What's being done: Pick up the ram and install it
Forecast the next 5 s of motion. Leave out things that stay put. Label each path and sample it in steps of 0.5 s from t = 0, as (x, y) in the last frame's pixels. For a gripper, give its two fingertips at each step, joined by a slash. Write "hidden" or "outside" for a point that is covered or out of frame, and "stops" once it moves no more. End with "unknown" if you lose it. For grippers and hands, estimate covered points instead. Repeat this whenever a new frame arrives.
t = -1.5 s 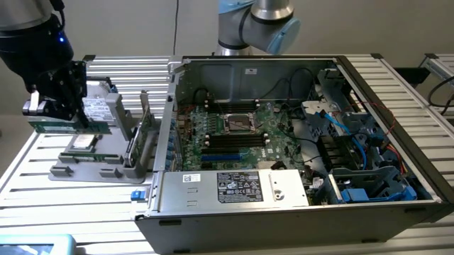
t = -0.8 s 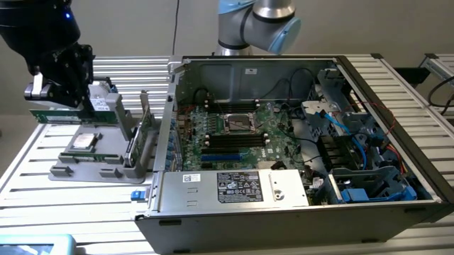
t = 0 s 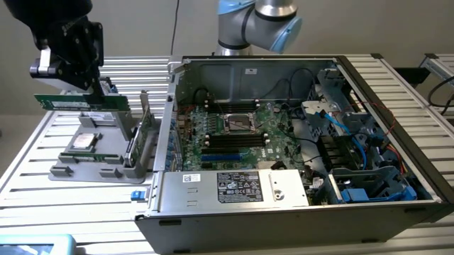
green RAM stick: (82, 103) (96, 99) (109, 95) (122, 91) (137, 91) (153, 91) (169, 91) (183, 91) (197, 89) (211, 88) (226, 87)
gripper: (98, 100)/(97, 101) (108, 91)/(107, 92) (123, 89)/(123, 91) (140, 89)/(139, 90) (156, 89)/(156, 90) (170, 90)/(170, 91) (184, 90)/(184, 91) (199, 88)/(199, 89) (212, 86)/(212, 87) (227, 86)/(227, 87) (240, 85)/(240, 86)

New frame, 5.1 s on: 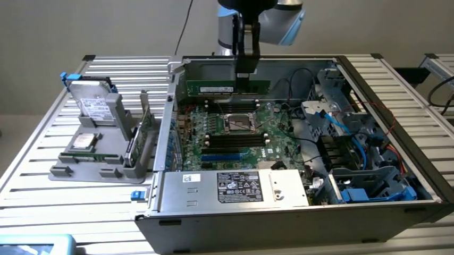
green RAM stick: (228, 87) (234, 84) (239, 81) (243, 78) (243, 74) (243, 74) (243, 75) (243, 78) (243, 81) (242, 85) (242, 89)
gripper: (243, 85)/(243, 86) (254, 84)/(254, 85) (254, 78)/(254, 79) (255, 75)/(255, 76) (255, 72)/(255, 73) (254, 71)/(255, 72) (254, 73)/(254, 74) (253, 76)/(254, 77) (253, 79)/(253, 80) (252, 83)/(253, 84) (252, 87)/(252, 88)

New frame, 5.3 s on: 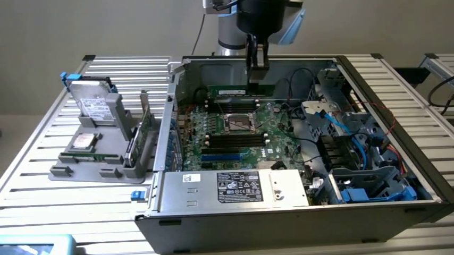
green RAM stick: (241, 91) (241, 94) (240, 97) (240, 100) (240, 102) (240, 103) (240, 103) (240, 106) (239, 108) (239, 110) (239, 113)
gripper: (252, 89)/(252, 90) (251, 91)/(251, 92) (250, 95)/(250, 96) (250, 98)/(250, 99) (250, 100)/(250, 101) (250, 102)/(250, 103) (249, 102)/(250, 103) (249, 103)/(250, 104) (249, 105)/(250, 106) (249, 108)/(249, 109) (249, 112)/(249, 113)

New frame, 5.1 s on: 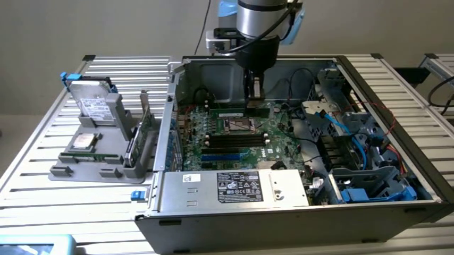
green RAM stick: (239, 113) (239, 116) (239, 119) (239, 121) (239, 123) (239, 125) (239, 127) stops
gripper: (249, 112)/(249, 113) (248, 115)/(248, 116) (248, 118)/(248, 118) (248, 120)/(248, 121) (248, 123)/(248, 124) (248, 125)/(248, 126) stops

